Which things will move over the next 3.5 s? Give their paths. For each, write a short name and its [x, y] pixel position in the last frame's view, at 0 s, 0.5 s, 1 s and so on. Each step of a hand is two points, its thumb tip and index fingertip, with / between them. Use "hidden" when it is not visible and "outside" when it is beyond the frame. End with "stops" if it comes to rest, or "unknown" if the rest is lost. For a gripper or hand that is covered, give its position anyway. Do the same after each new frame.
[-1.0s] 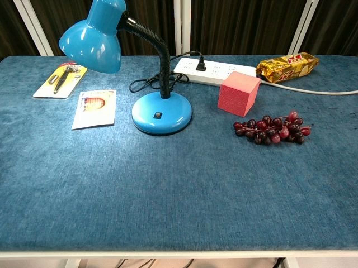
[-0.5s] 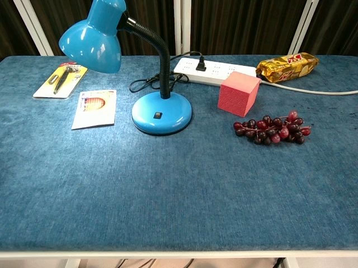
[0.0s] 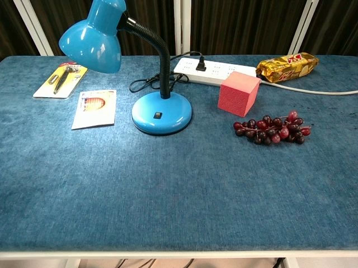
robot hand: outside [58, 131]/[94, 84] [102, 139]/[136, 99] [120, 142]/[152, 109] [128, 144]/[159, 115] [129, 145]/[160, 117] [112, 139]/[140, 106] [22, 116]/[43, 74]

